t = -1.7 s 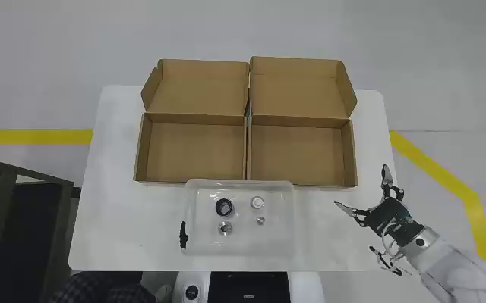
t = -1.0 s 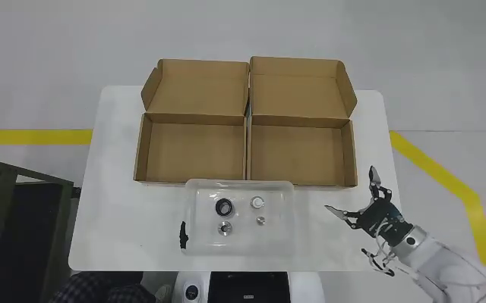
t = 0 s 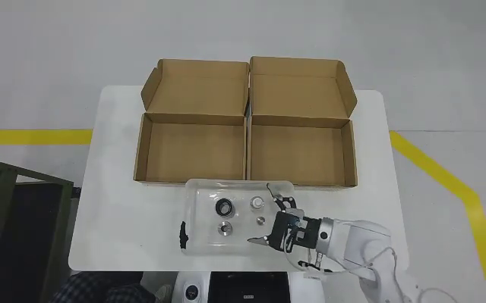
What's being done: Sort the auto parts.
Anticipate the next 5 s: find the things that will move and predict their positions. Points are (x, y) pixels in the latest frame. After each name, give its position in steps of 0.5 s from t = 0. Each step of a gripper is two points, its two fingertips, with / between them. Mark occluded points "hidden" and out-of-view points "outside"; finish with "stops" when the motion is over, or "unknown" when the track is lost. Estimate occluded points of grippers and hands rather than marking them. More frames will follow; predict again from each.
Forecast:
white spray bottle: (257, 203) (257, 203) (256, 203) (256, 204) (256, 202) (256, 192) (266, 173) (280, 158) (276, 155) (274, 149) (273, 143)
right gripper: (268, 183)/(247, 240) (262, 187)/(245, 240) (258, 190)/(245, 233) (254, 192)/(246, 221) (252, 191)/(246, 209) (255, 178)/(246, 198) (269, 156)/(257, 179) (284, 141)/(270, 164) (280, 139)/(268, 160) (277, 135)/(266, 153) (274, 130)/(265, 147)

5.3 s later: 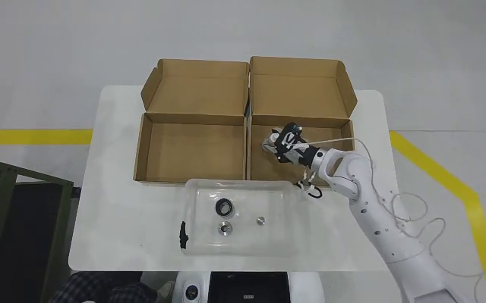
small brass fitting: (260, 220) (260, 220) (260, 220) (260, 220) (260, 220) (260, 220) (260, 220) (260, 220) (260, 220) (256, 211) (257, 193)
right gripper: (273, 130)/(264, 146) (283, 113)/(257, 148) (287, 117)/(259, 168) (272, 161)/(255, 218) (265, 184)/(256, 240) (261, 190)/(255, 244) (255, 199)/(251, 237) (251, 211)/(251, 230) (251, 216)/(251, 226) (248, 206)/(248, 216) (254, 185)/(251, 199)

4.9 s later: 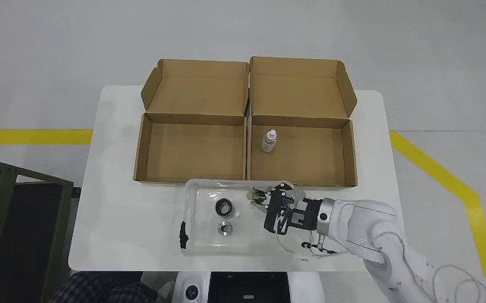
small brass fitting: (257, 197) (258, 178) (259, 166) (260, 167) (269, 166) (287, 158) hidden hidden hidden hidden (289, 168)
right gripper: (253, 189)/(251, 202) (258, 168)/(253, 185) (261, 156)/(255, 174) (262, 157)/(256, 175) (268, 157)/(264, 173) (282, 150)/(279, 163) (287, 151)/(284, 162) (286, 151)/(283, 161) (289, 127)/(279, 158) (292, 123)/(271, 164) (261, 155)/(245, 202)

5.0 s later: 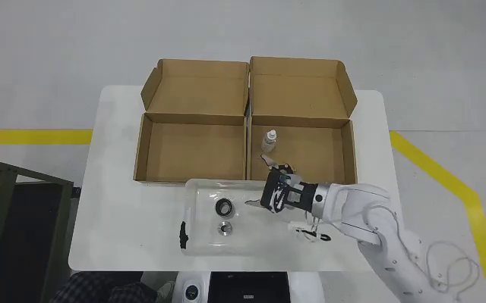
black hollow cylinder: (224, 208) (224, 208) (224, 208) (224, 208) (224, 207) (222, 203) (222, 194) (231, 178) (239, 167) (240, 165) (234, 162)
right gripper: (261, 155)/(245, 202) (241, 176)/(229, 218) (227, 189)/(219, 226) (223, 191)/(218, 222) (220, 193)/(216, 217) (218, 190)/(213, 213) (220, 178)/(213, 205) (233, 159)/(221, 190) (244, 146)/(229, 179) (245, 145)/(230, 177) (236, 146)/(224, 173)

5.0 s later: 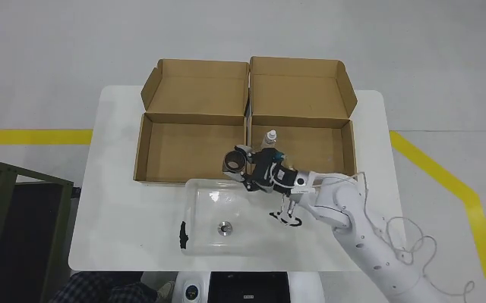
black hollow cylinder: (234, 162) (229, 144) (223, 140) (223, 140) (225, 141) stops
right gripper: (236, 146)/(224, 173) (229, 129)/(218, 153) (224, 127)/(215, 150) (224, 127)/(214, 150) (221, 134)/(212, 162) (215, 146)/(206, 181) (209, 158)/(201, 199) (210, 178)/(206, 223) (220, 196)/(220, 235) (221, 206)/(222, 240) (219, 215)/(220, 238)

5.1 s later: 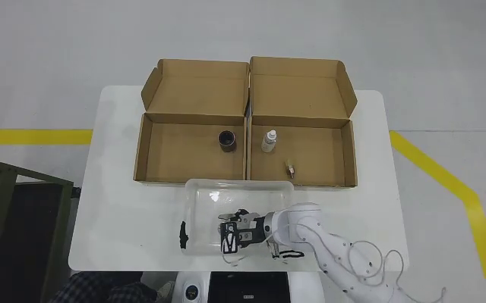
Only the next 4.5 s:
silver metal bushing: (225, 228) (222, 223) (216, 208) (221, 180) (232, 160) (229, 161) (225, 162) (223, 161) (219, 159) (219, 160)
right gripper: (218, 217)/(219, 237) (216, 214)/(217, 231) (213, 195)/(209, 216) (223, 165)/(213, 189) (237, 143)/(225, 168) (231, 145)/(221, 168) (225, 148)/(217, 169) (221, 147)/(215, 168) (217, 149)/(214, 167) (217, 151)/(214, 168)

